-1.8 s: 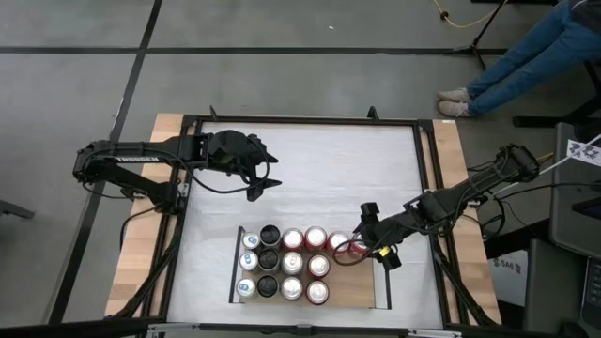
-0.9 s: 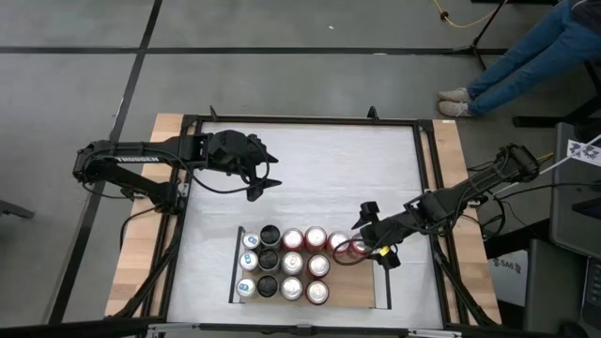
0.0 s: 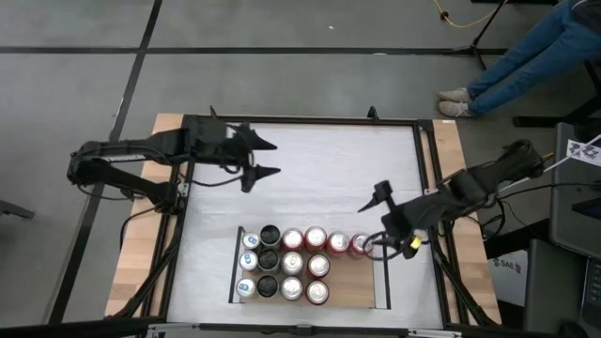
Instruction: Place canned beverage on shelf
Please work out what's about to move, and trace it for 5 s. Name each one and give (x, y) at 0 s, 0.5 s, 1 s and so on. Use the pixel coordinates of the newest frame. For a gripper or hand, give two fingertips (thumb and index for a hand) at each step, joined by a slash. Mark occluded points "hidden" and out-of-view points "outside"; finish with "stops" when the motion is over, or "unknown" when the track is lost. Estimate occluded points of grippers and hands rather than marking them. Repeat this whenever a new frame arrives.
hand on the right: outside outside outside outside outside outside outside outside outside (544, 126)/(547, 133) (436, 77)/(440, 85)
robot's left gripper: (279, 151)/(282, 171) (232, 128)/(233, 151) (219, 143)/(221, 155) (231, 165)/(232, 169) (231, 172)/(232, 175) (238, 176)/(238, 178) stops
robot's right gripper: (371, 244)/(359, 215) (397, 208)/(389, 173) (407, 203)/(402, 168) (406, 204)/(402, 173) (396, 206)/(394, 177) (390, 212)/(388, 185) (382, 201)/(382, 191) (382, 194)/(382, 193) stops

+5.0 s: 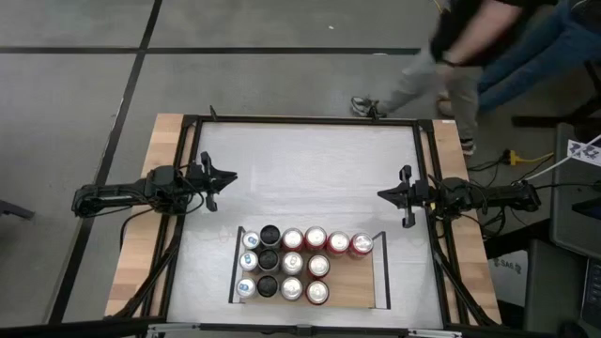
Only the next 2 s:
hand on the right: (436, 77)/(440, 85) (331, 15)/(334, 23) outside outside outside

